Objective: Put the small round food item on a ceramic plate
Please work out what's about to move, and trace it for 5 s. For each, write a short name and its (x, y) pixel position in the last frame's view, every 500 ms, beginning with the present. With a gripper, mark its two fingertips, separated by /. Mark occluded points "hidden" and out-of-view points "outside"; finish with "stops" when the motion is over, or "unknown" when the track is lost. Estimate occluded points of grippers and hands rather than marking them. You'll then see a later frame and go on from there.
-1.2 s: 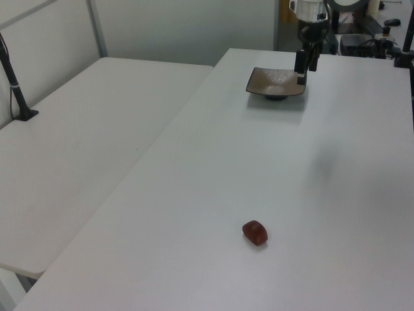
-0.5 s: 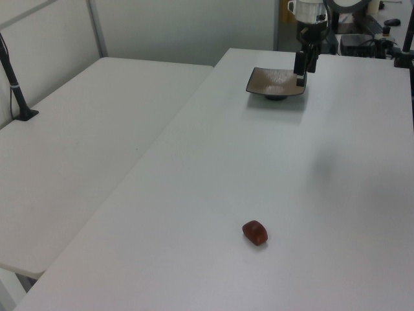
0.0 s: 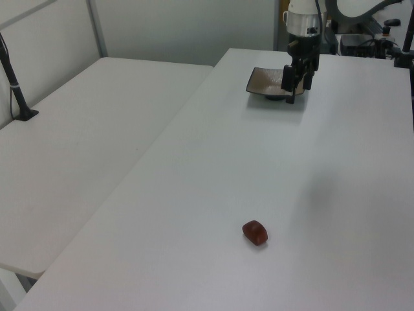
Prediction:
small reddish-brown food item: (255, 233) (255, 233) (255, 233) (255, 233) (256, 233) (253, 234) (257, 207) (267, 153) (268, 97) (271, 73) (276, 74)
gripper: (307, 93)/(291, 106) (292, 140)/(271, 154) (271, 185)/(251, 200) (267, 213)/(247, 230) (265, 229)/(248, 249) (256, 239)/(251, 245) (256, 219)/(254, 224) (270, 155)/(270, 158) (269, 98)/(269, 100) (270, 70)/(270, 72) (277, 74)/(276, 77)

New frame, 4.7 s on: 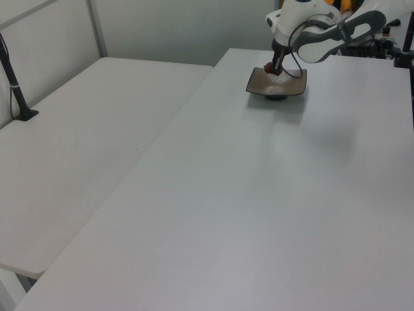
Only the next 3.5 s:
small reddish-brown food item: (273, 69) (277, 76) (273, 85) stops
gripper: (273, 70)/(272, 73) (279, 72)/(275, 80) (282, 67)/(274, 83) (282, 67)/(274, 83) (301, 65)/(291, 79) (308, 71)/(298, 82) (324, 63)/(316, 73) (321, 68)/(315, 79)

